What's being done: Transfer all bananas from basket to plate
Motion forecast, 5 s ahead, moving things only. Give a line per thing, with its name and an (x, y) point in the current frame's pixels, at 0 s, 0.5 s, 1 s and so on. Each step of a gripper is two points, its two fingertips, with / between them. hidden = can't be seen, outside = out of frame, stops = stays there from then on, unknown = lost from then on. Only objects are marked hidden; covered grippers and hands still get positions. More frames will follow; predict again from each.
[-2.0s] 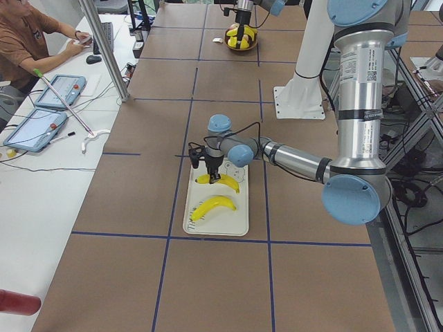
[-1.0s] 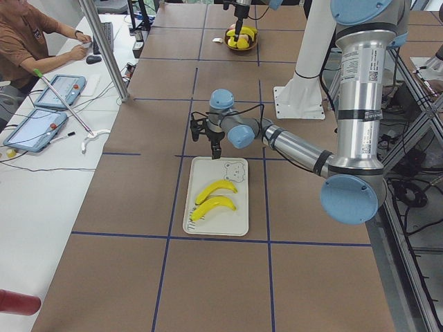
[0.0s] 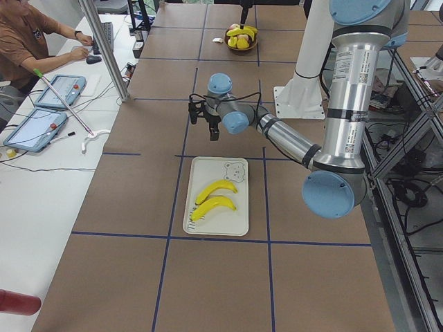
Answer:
yellow banana: (237, 32) (237, 32) (237, 32) (237, 32) (237, 32) (236, 31) (233, 29) (231, 26) (228, 32) (227, 50) (230, 58)
robot's left gripper: (212, 139)/(209, 123) (212, 137)/(209, 121) (212, 137)/(209, 120) (212, 136)/(209, 120) (212, 136)/(209, 119) (212, 135)/(209, 118) (212, 135)/(209, 118) (211, 133)/(209, 117) (213, 114)/(211, 98) (218, 88)/(216, 70) (227, 77)/(224, 59)
robot's right gripper: (242, 29)/(243, 22) (243, 28)/(243, 19) (244, 32)/(243, 24) (246, 34)/(245, 26) (246, 34)/(245, 27) (246, 33)/(246, 29) (248, 30)/(247, 27) (246, 21)/(246, 20) (232, 31)/(231, 31) (232, 57)/(232, 56) (237, 68)/(237, 68)

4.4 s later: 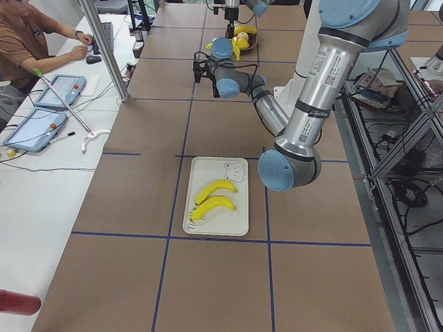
yellow banana: (226, 48) (229, 56) (232, 64) (233, 68) (233, 68) (233, 68) (229, 78) (225, 107) (221, 142) (219, 163) (220, 168)
robot's left gripper: (216, 92)/(214, 75) (226, 78)/(223, 61) (230, 74)/(227, 57) (230, 75)/(228, 59) (230, 72)/(228, 62) (229, 70)/(228, 64) (226, 76)/(225, 70) (215, 117)/(214, 111) (214, 154)/(212, 148) (214, 165)/(212, 159) (214, 173)/(210, 161)
robot's right gripper: (231, 51)/(230, 50) (237, 68)/(236, 67) (239, 68)/(238, 68) (240, 69)/(239, 68) (241, 69)/(240, 68) (242, 67)/(240, 67) (243, 60)/(241, 60) (242, 56)/(240, 55) stops

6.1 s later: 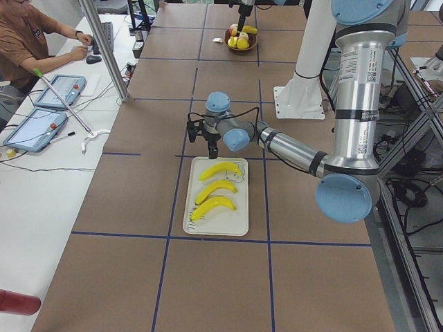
yellow banana: (244, 30) (244, 30) (244, 30) (244, 30) (244, 30) (244, 29) (244, 27) (241, 23) (229, 11) (226, 22) (226, 39)
robot's left gripper: (211, 157)/(208, 140) (210, 152)/(206, 136) (209, 148)/(205, 131) (209, 146)/(206, 130) (209, 146)/(206, 129) (209, 146)/(206, 130) (209, 146)/(206, 130) (209, 146)/(206, 129) (208, 141)/(205, 124) (210, 109)/(206, 93) (212, 87)/(208, 69)
robot's right gripper: (238, 34)/(238, 28) (243, 30)/(241, 24) (246, 28)/(244, 23) (248, 29)/(247, 23) (250, 32)/(248, 25) (251, 33)/(249, 28) (251, 32)/(250, 29) (249, 23)/(248, 21) (235, 13)/(235, 12) (223, 23)/(222, 22) (224, 44)/(222, 44)

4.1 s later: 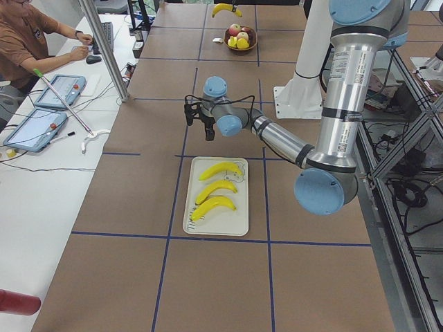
yellow banana: (226, 9) (226, 26) (226, 43) (226, 60) (226, 64) (227, 65) (227, 65) (227, 65) (226, 69) (220, 79) (215, 109)
robot's left gripper: (207, 137)/(204, 120) (211, 104)/(207, 87) (212, 84)/(208, 66) (216, 72)/(212, 54) (218, 69)/(214, 52) (224, 68)/(220, 51) (227, 67)/(224, 52) (227, 65)/(225, 55) (226, 64)/(225, 58) (222, 74)/(221, 68) (211, 108)/(210, 102)
robot's right gripper: (232, 13)/(231, 12) (222, 26)/(221, 26) (225, 49)/(224, 49) (231, 62)/(230, 62) (236, 65)/(234, 65) (237, 66)/(235, 66) (237, 66)/(236, 66) (237, 65)/(235, 66) (237, 61)/(233, 62) stops

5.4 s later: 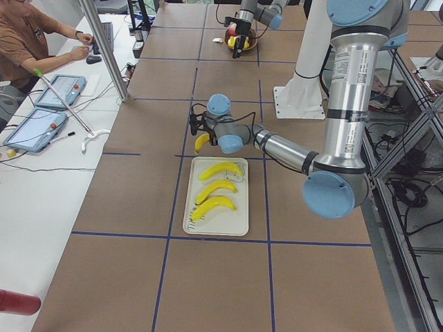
yellow banana: (212, 140) (212, 153) (213, 165) (215, 175) stops
robot's left gripper: (212, 143)/(211, 136) (214, 161)/(214, 155) (213, 170)/(213, 164) (215, 175)/(214, 164) (215, 174)/(214, 157) (197, 186)/(201, 167) (189, 212)/(196, 191) (201, 222)/(206, 199) (214, 232)/(216, 208) (215, 236)/(217, 211) (212, 233)/(215, 209)
robot's right gripper: (237, 59)/(234, 59) (237, 59)/(234, 60) (237, 59)/(234, 60) (237, 60)/(234, 60) (230, 53)/(228, 53) (218, 38)/(216, 34) (213, 22)/(210, 16) (213, 7)/(209, 2) (220, 4)/outside outside outside

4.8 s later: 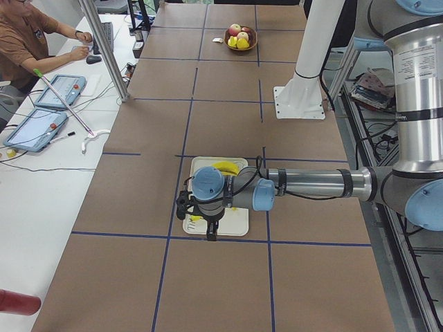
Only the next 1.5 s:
robot's left gripper: (213, 234)/(216, 210) (211, 233)/(214, 208) (210, 240)/(214, 214) (210, 243)/(214, 217)

